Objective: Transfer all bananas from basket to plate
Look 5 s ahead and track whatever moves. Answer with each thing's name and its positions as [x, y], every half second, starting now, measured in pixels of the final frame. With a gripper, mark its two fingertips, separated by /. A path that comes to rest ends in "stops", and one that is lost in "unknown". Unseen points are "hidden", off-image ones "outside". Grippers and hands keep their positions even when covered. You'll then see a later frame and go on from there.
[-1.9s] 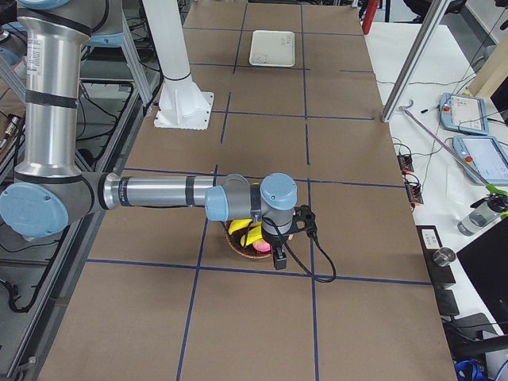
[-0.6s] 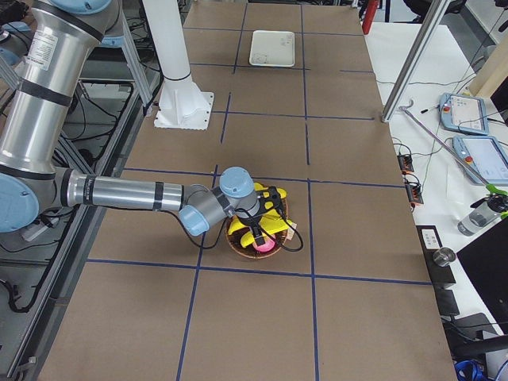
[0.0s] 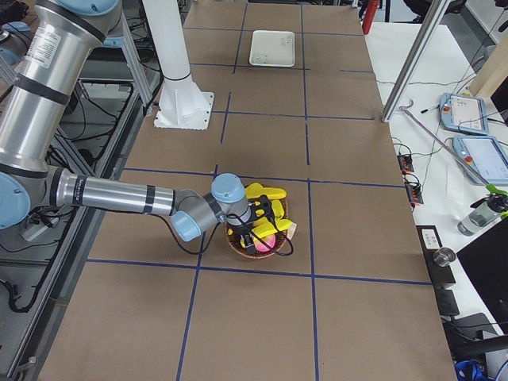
yellow banana: [266, 231] [266, 231] [267, 230] [268, 229] [270, 227] [282, 216] [293, 201] [301, 167] [303, 136] [298, 109] [292, 88]
robot's left gripper: outside outside outside outside outside outside/[275, 2] outside/[285, 0] outside/[288, 1] [294, 10]/[290, 14] [291, 32]/[291, 34] [290, 37]/[292, 37]
robot's right gripper: [245, 229]/[253, 250] [247, 231]/[254, 250] [249, 234]/[255, 250] [250, 238]/[253, 246] [253, 236]/[256, 245] [257, 234]/[260, 243] [278, 210]/[281, 219] [290, 173]/[293, 182] [286, 138]/[287, 145] [281, 112]/[282, 119] [272, 87]/[272, 94]

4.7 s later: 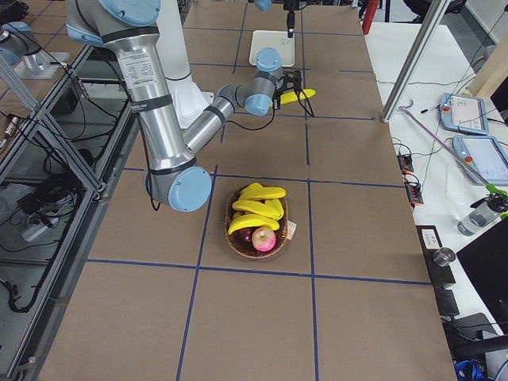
yellow banana: [296, 96] [289, 82] [282, 68] [278, 60] [278, 58] [277, 57] [278, 54] [279, 49] [280, 44] [280, 38] [279, 31]
robot's left gripper: [291, 37]/[292, 38] [288, 40]/[289, 39] [288, 44]/[291, 42] [285, 52]/[287, 49] [280, 59]/[282, 57] [280, 61]/[281, 59] [280, 61]/[281, 60] [280, 62]/[281, 61] [281, 57]/[283, 57] [282, 36]/[284, 38] [284, 22]/[287, 24]
robot's right gripper: [278, 100]/[278, 108] [267, 79]/[267, 86] [262, 68]/[262, 75] [261, 63]/[262, 71] [261, 61]/[261, 68] [260, 61]/[261, 68] [260, 58]/[260, 70] [261, 53]/[261, 72] [268, 66]/[267, 85] [276, 90]/[276, 108] [282, 113]/[285, 130]

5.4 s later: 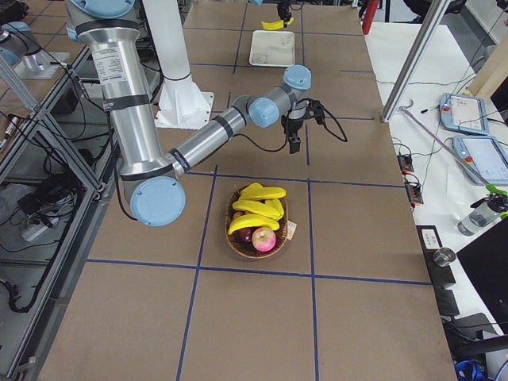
yellow banana: [264, 194] [264, 194] [264, 194] [264, 194] [264, 194] [264, 194] [263, 194] [263, 193] [263, 190] [263, 185] [267, 172]
robot's right gripper: [287, 134]/[292, 152] [286, 150]/[293, 169] [285, 154]/[293, 173] [280, 160]/[287, 178] [269, 168]/[274, 185] [259, 176]/[264, 191] [253, 182]/[258, 197] [252, 187]/[256, 200] [253, 191]/[255, 199] [254, 188]/[256, 196] [259, 171]/[261, 179]

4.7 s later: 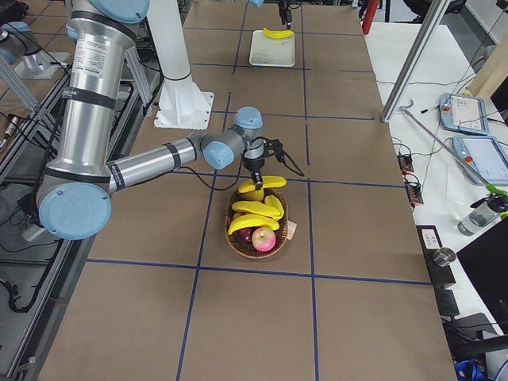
yellow banana: [263, 183] [271, 161] [276, 138] [272, 112] [268, 86] [266, 71] [264, 67] stops
robot's left gripper: [285, 25]/[289, 29] [287, 25]/[290, 28] [292, 28]/[294, 30] [295, 33]/[298, 32] [290, 45]/[296, 41] [284, 53]/[291, 48] [273, 64]/[280, 59] [269, 71]/[276, 67] [269, 73]/[274, 70] [272, 73]/[275, 71] [274, 73]/[276, 72]
robot's right gripper: [256, 181]/[258, 189] [263, 160]/[265, 168] [270, 133]/[272, 141] [270, 100]/[270, 108] [263, 78]/[263, 86] [258, 67]/[258, 75] [257, 65]/[257, 73] [256, 65]/[256, 73] [255, 65]/[256, 73] [255, 61]/[255, 75] [256, 57]/[257, 76]

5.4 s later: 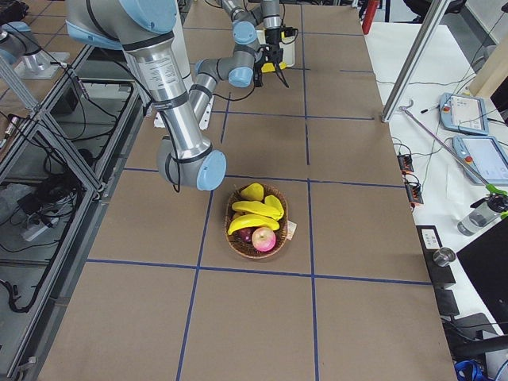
yellow banana: [269, 67] [270, 53] [271, 39] [272, 33] [274, 35] [276, 37] stops
robot's left gripper: [276, 71]/[279, 71] [276, 54]/[279, 56] [278, 36]/[281, 38] [283, 30]/[287, 32] [282, 33]/[285, 35] [282, 34]/[287, 37] [283, 25]/[291, 29] [285, 21]/[292, 22] [282, 27]/[288, 29] stops
robot's right gripper: [261, 66]/[261, 85] [268, 87]/[270, 104] [274, 109]/[278, 125] [273, 120]/[278, 137] [273, 120]/[279, 137] [273, 119]/[279, 136] [272, 125]/[278, 143] [260, 151]/[266, 169] [249, 174]/[252, 194] [245, 185]/[244, 205] [244, 189]/[240, 208]

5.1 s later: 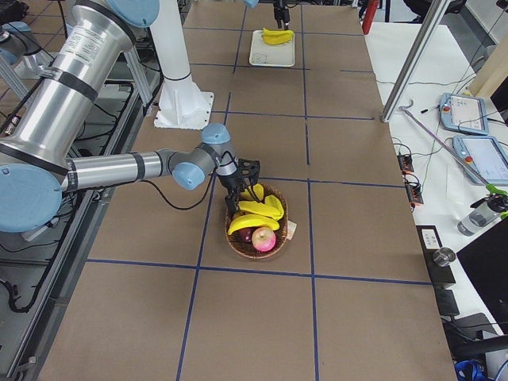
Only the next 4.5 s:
yellow banana: [256, 208] [257, 207] [257, 206] [258, 205] [263, 198] [267, 191] [280, 161] [287, 131] [279, 100] [275, 81]
robot's left gripper: [281, 28]/[287, 30] [281, 28]/[287, 30] [280, 29]/[286, 31] [280, 30]/[286, 32] [280, 30]/[286, 32] [280, 30]/[286, 32] [282, 32]/[287, 34] [286, 37]/[291, 38] [286, 43]/[291, 42] [286, 45]/[292, 42]
robot's right gripper: [243, 193]/[239, 211] [239, 199]/[236, 214] [239, 203]/[237, 217] [241, 205]/[240, 216] [243, 207]/[241, 214] [249, 195]/[249, 202] [261, 173]/[262, 180] [272, 133]/[273, 141] [266, 99]/[266, 107] [257, 78]/[257, 85]

